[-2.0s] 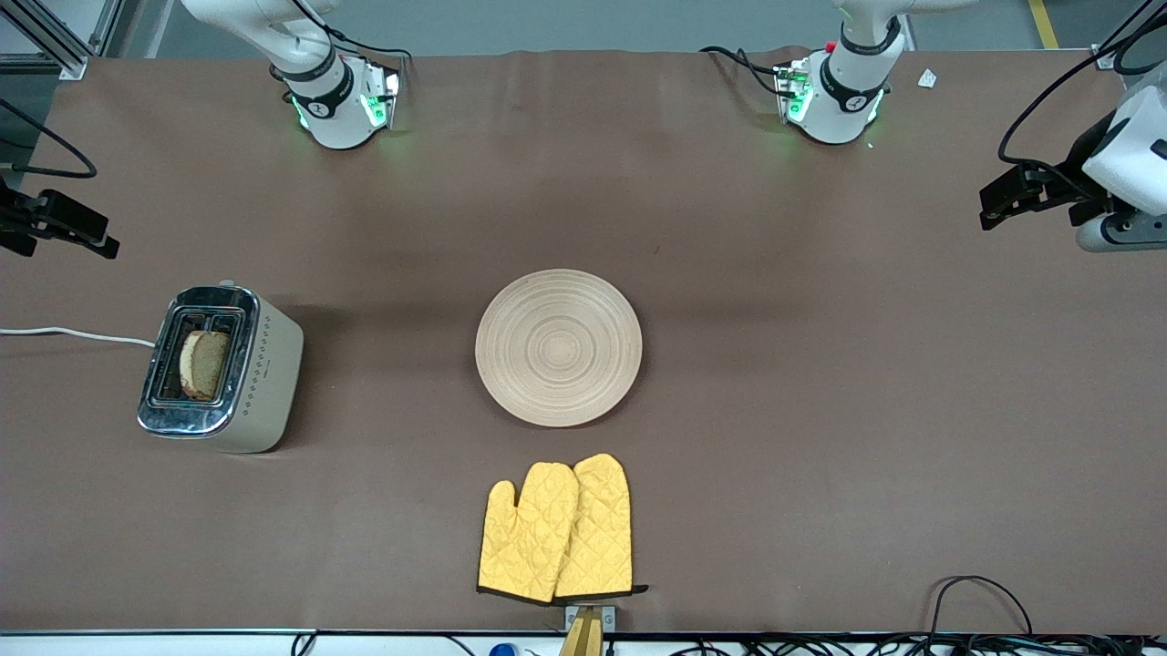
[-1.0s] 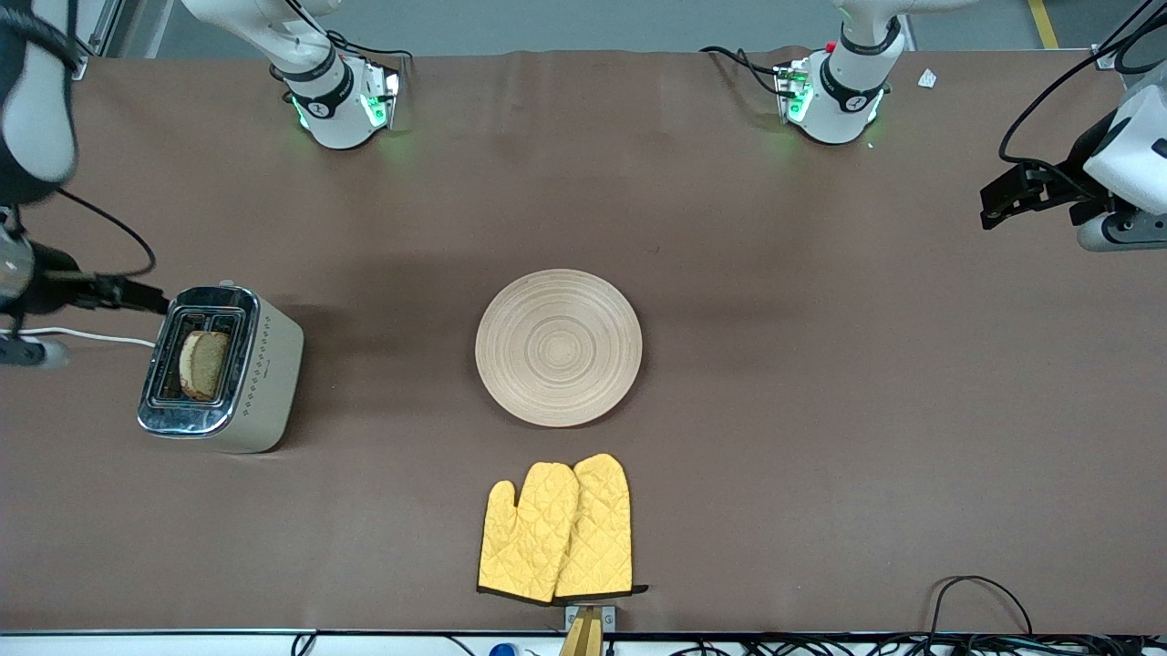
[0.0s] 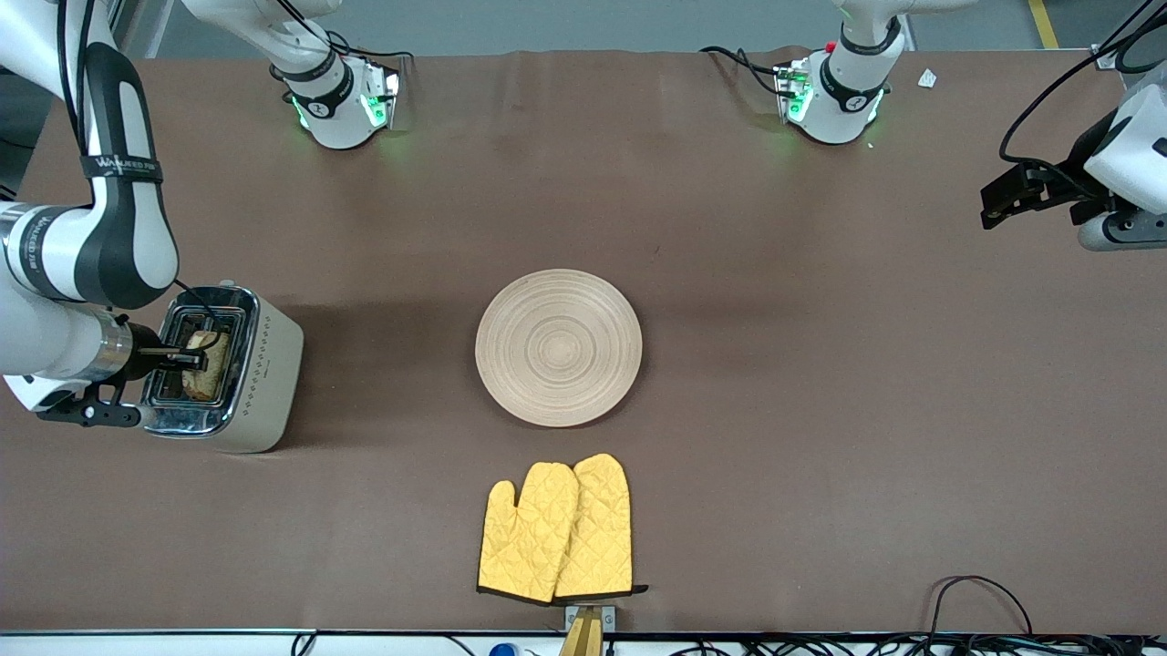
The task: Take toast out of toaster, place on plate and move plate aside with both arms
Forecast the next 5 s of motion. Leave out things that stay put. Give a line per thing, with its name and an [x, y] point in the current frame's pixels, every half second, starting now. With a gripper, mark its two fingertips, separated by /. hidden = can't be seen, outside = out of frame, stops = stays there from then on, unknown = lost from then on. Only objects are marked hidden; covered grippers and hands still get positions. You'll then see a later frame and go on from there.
slice of toast: [206, 364] [229, 358] [268, 348] [359, 340] [489, 336] [550, 338] stops
robot's left gripper: [987, 222]/[1069, 218] [988, 222]/[1070, 218] [988, 222]/[1070, 218] [988, 222]/[1070, 218] [988, 222]/[1070, 218] [988, 222]/[1070, 218] [988, 221]/[1070, 217] [988, 221]/[1070, 217] [951, 236]/[1024, 237] [850, 326]/[897, 338] [789, 362]/[810, 377]
robot's right gripper: [181, 362]/[202, 364] [186, 362]/[189, 362] [207, 342]/[211, 341] [330, 326]/[333, 326] [462, 341]/[464, 341] [544, 331]/[546, 332] [515, 334]/[533, 334] [389, 344]/[429, 332] [233, 351]/[292, 337] [96, 359]/[168, 350] outside/[78, 305]

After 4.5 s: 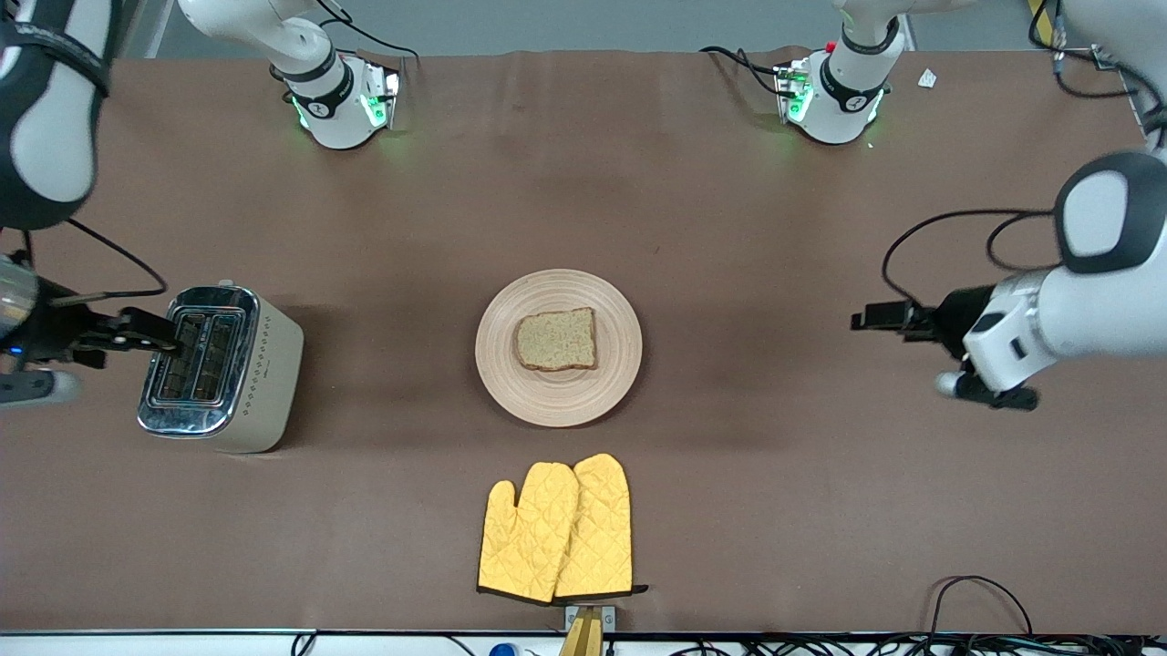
slice of toast: [556, 341] [556, 341] [556, 341] [556, 341] [556, 341] [556, 341] [556, 341] [557, 349] [568, 367] [622, 387] [707, 390]
round wooden plate: [558, 346] [558, 346] [558, 346] [558, 346] [558, 346] [558, 346] [558, 346] [559, 355] [570, 374] [626, 396] [712, 399]
robot's left gripper: [857, 320]/[906, 331] [792, 361]/[814, 376] [715, 366]/[734, 382] [663, 351]/[679, 364] [633, 344]/[645, 353] [633, 343]/[642, 350] [630, 344]/[634, 347] [629, 349]/[631, 350] [641, 367]/[643, 369] [706, 387]/[707, 389] [800, 393]/[802, 395]
robot's right gripper: [107, 360]/[178, 351] outside/[78, 307] [26, 302]/[103, 303] [16, 304]/[91, 306] [4, 305]/[74, 306] [15, 276]/[91, 275] [28, 262]/[102, 262] [36, 261]/[112, 261] stops

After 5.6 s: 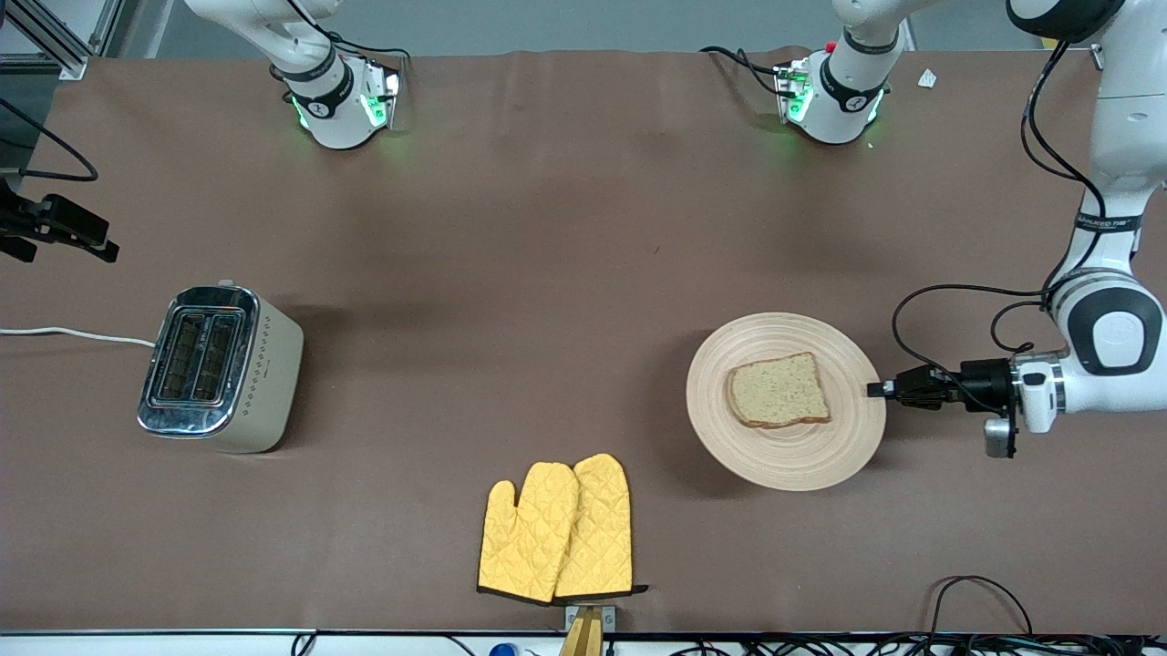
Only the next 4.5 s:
slice of toast: [779, 392] [823, 392] [845, 391] stops
round wooden plate: [786, 401] [831, 402] [852, 400] stops
robot's left gripper: [868, 391]/[869, 393] [913, 388]/[913, 389] [929, 380]/[929, 381] [927, 374]/[927, 375] [933, 375]/[934, 377] [958, 390]/[972, 396] [956, 382]/[995, 387] [915, 320]/[976, 319] [914, 265]/[991, 267] [927, 217]/[1007, 216]

